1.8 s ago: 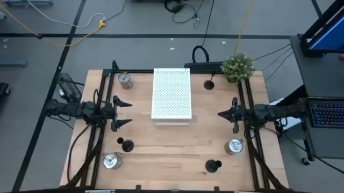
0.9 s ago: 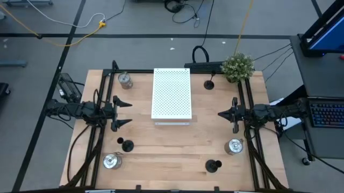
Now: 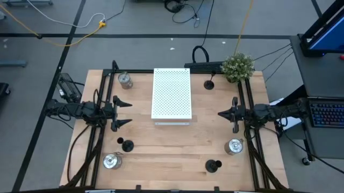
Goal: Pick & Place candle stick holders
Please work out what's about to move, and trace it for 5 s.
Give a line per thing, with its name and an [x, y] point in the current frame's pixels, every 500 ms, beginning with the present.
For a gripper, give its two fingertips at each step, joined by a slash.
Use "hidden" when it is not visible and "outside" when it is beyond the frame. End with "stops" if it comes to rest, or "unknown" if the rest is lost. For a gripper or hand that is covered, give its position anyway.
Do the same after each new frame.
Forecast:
robot's left gripper: [133, 106]/[133, 119] [133, 106]/[133, 119] [132, 104]/[133, 118] [128, 97]/[131, 111] [121, 85]/[125, 96] [118, 74]/[128, 82] [123, 66]/[134, 71] [116, 67]/[128, 68] [116, 66]/[128, 67] [117, 72]/[128, 73] [117, 74]/[129, 75]

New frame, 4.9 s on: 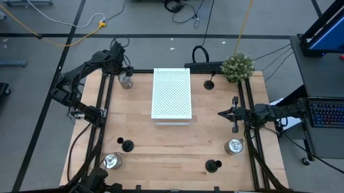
robot's left gripper: [117, 73]/[129, 75] [117, 73]/[129, 75] [119, 77]/[130, 79] [120, 81]/[131, 83] [118, 78]/[129, 82] [119, 78]/[130, 81] [119, 77]/[130, 80] [122, 79]/[132, 82] [122, 79]/[132, 82] [124, 79]/[134, 82] [120, 75]/[131, 77]

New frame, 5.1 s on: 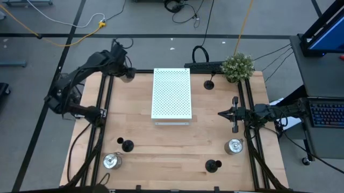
glass jar candle holder: [126, 74] [141, 68] [159, 66] [161, 71] [162, 74] stops
robot's left gripper: [121, 74]/[131, 75] [136, 66]/[146, 68] [153, 64]/[163, 68] [156, 69]/[166, 73] [158, 71]/[167, 77] [158, 73]/[168, 79] [158, 72]/[168, 78] [159, 71]/[169, 77] stops

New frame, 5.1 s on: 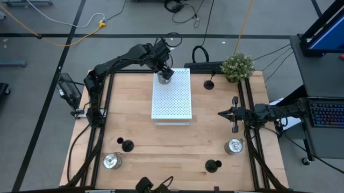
robot's left gripper: [160, 69]/[169, 75] [160, 69]/[169, 76] [158, 66]/[168, 73] [155, 61]/[165, 68] [149, 59]/[159, 68] [136, 87]/[146, 95] [136, 104]/[146, 113] [131, 119]/[143, 126] [118, 138]/[132, 145] [106, 151]/[120, 158] [103, 153]/[115, 162]

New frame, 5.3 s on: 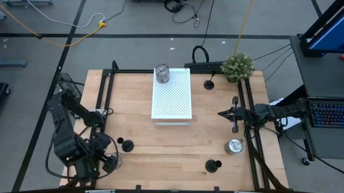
robot's left gripper: [102, 152]/[114, 161] [101, 152]/[114, 160] [99, 153]/[112, 162] [99, 153]/[111, 162] [98, 156]/[112, 163] [99, 161]/[112, 168] [100, 161]/[113, 168] [102, 158]/[115, 164] [103, 156]/[116, 162] [105, 155]/[118, 161] [106, 155]/[118, 162]

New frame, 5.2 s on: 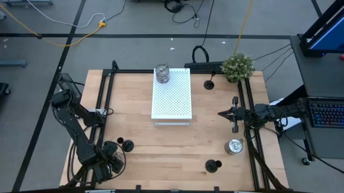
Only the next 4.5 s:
silver-topped glass candle holder: [113, 161] [113, 161] [113, 161] [113, 161] [113, 161] [112, 161] [114, 163] [113, 163] [111, 164] [119, 174]
robot's left gripper: [106, 157]/[118, 164] [107, 156]/[118, 164] [107, 156]/[118, 164] [106, 156]/[118, 164] [105, 158]/[116, 164] [107, 157]/[117, 164] [108, 160]/[118, 167] [108, 162]/[117, 169] [107, 162]/[116, 169] [113, 170]/[121, 178]

